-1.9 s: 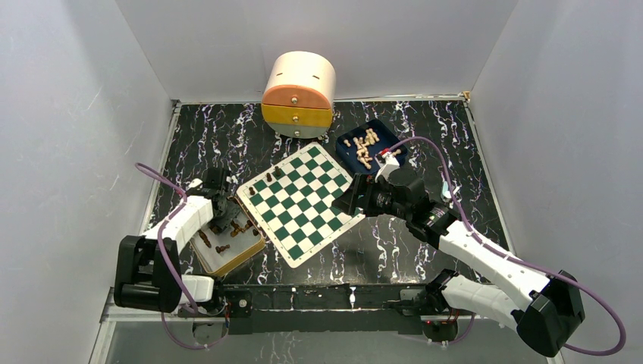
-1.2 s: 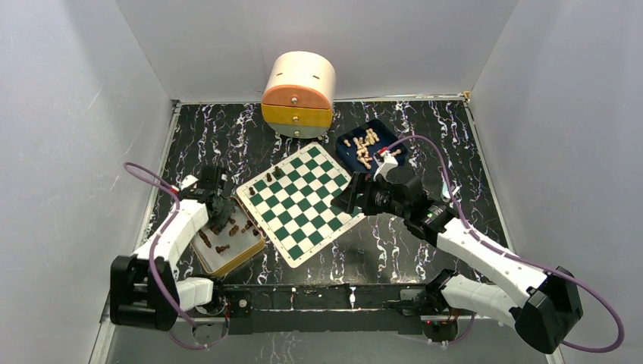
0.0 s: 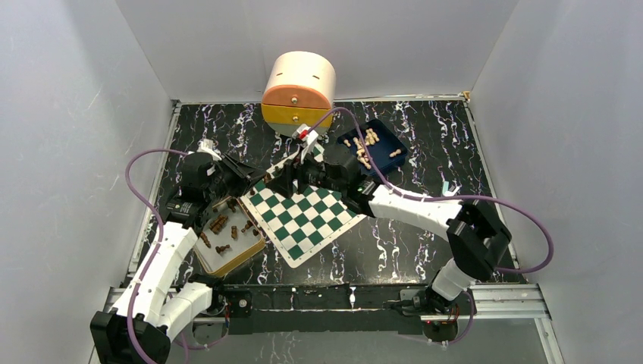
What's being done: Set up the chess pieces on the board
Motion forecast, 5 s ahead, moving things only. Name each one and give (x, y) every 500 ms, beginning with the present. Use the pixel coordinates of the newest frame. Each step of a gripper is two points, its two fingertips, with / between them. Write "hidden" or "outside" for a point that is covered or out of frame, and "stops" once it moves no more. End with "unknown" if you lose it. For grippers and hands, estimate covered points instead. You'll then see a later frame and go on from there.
robot's left gripper: (263, 174)/(265, 171) (266, 173)/(267, 171) (269, 173)/(271, 171) (277, 175)/(279, 173) (280, 180)/(282, 178) (275, 169)/(278, 168) (289, 149)/(292, 149) (303, 147)/(306, 147) (311, 144)/(314, 144) stops
robot's right gripper: (266, 184)/(277, 173) (262, 180)/(273, 170) (268, 178)/(271, 175) (275, 180)/(277, 177) (279, 184)/(280, 180) (283, 207)/(294, 179) (319, 198)/(339, 175) (334, 193)/(357, 173) stops

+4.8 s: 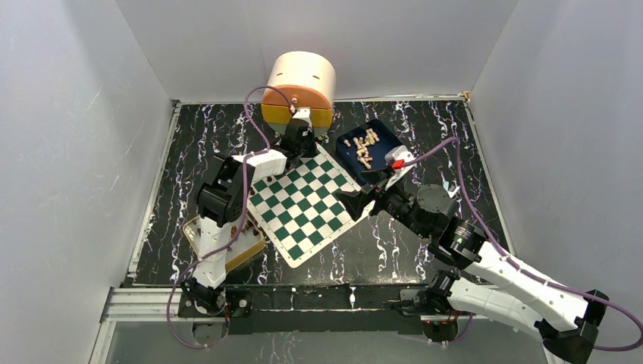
dark brown chess piece: (234, 232) (234, 232) (234, 232) (234, 232) (234, 232) (234, 232) (234, 232) (233, 229) (240, 210) (272, 211) (298, 222)
robot's left gripper: (313, 147)/(315, 147) (309, 148)/(317, 149) (302, 144)/(316, 144) (259, 147)/(275, 144) (218, 207)/(229, 201) (227, 232)/(235, 228) (227, 234)/(234, 230) (227, 228)/(231, 226) (237, 207)/(241, 206) (272, 203)/(276, 202) (299, 218)/(302, 218)
robot's right gripper: (336, 191)/(360, 173) (337, 190)/(361, 172) (337, 191)/(361, 172) (336, 191)/(360, 173) (335, 191)/(359, 175) (335, 191)/(358, 175) (334, 191)/(358, 175) (334, 191)/(358, 175) (327, 202)/(349, 182) (318, 227)/(323, 202) (306, 233)/(305, 201)

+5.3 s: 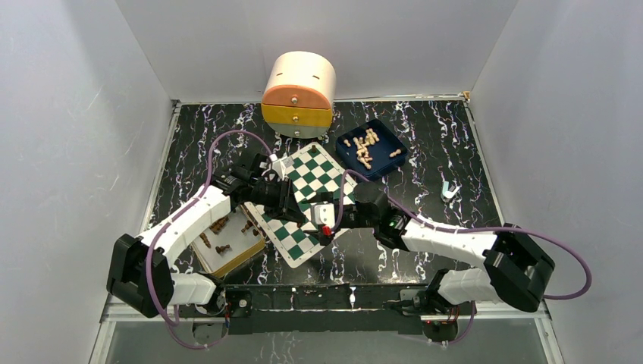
dark brown chess piece: (302, 223) hidden hidden (301, 208) (307, 201) (306, 201) (305, 201) (304, 200) (302, 178) (301, 164) (303, 159)
robot's left gripper: (302, 221)/(305, 221) (305, 224)/(307, 223) (300, 224)/(309, 222) (296, 195)/(308, 195) (297, 189)/(303, 193) (303, 192)/(306, 196) (303, 197)/(306, 201) (306, 196)/(306, 197) (302, 171)/(303, 172) (301, 163)/(302, 164) (305, 157)/(306, 157)
robot's right gripper: (303, 230)/(301, 203) (302, 226)/(300, 216) (302, 225)/(301, 216) (301, 210)/(303, 202) (308, 202)/(311, 197) (304, 203)/(307, 199) (305, 201)/(308, 197) (305, 202)/(308, 198) (312, 202)/(325, 185) (333, 196)/(352, 180) (340, 193)/(361, 178)

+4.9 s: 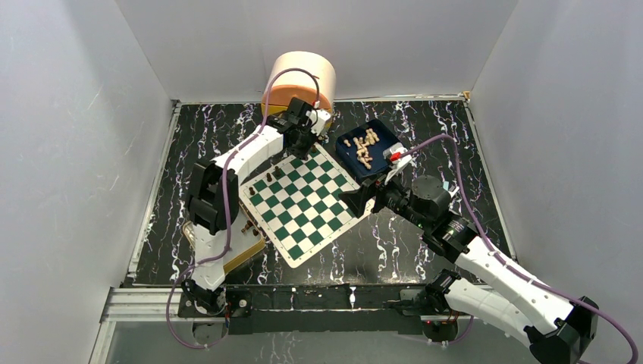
robot's left gripper: (305, 156)/(306, 157) (303, 157)/(303, 158) (305, 152)/(305, 153) (304, 156)/(305, 157) (303, 156)/(304, 157) (303, 156)/(303, 157) (305, 158)/(305, 159) (304, 157)/(306, 162) (304, 155)/(307, 163) (303, 152)/(307, 162) (299, 138)/(307, 148)

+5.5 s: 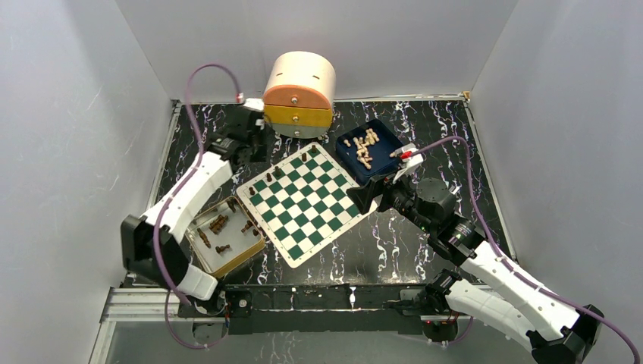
robot's left gripper: (246, 152)/(258, 153) (222, 200)/(229, 197) (226, 221)/(232, 215) (233, 224)/(234, 217) (238, 228)/(237, 221) (240, 229)/(239, 222) (238, 233)/(238, 225) (242, 235)/(242, 226) (242, 230)/(242, 226) (239, 229)/(239, 227) (232, 225)/(232, 222)

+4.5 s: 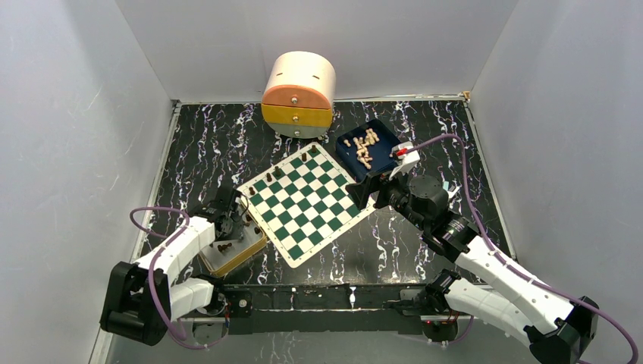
dark brown chess piece: (246, 221) (246, 221) (246, 221) (246, 221) (246, 221) (246, 221) (246, 221) hidden hidden (238, 161) hidden
robot's left gripper: (240, 229)/(239, 227) (233, 226)/(233, 223) (231, 231)/(232, 219) (240, 231)/(239, 219) (242, 229)/(240, 217) (242, 227)/(240, 220) (239, 226)/(238, 223) (233, 222)/(233, 220) (212, 186)/(213, 184) (251, 150)/(253, 149) (309, 150)/(312, 151)
robot's right gripper: (347, 185)/(372, 176) (346, 185)/(371, 177) (344, 187)/(368, 178) (344, 186)/(368, 178) (344, 186)/(368, 178) (344, 186)/(368, 178) (344, 186)/(369, 177) (344, 186)/(369, 177) (345, 186)/(369, 177) (352, 187)/(377, 178) (361, 183)/(387, 174)

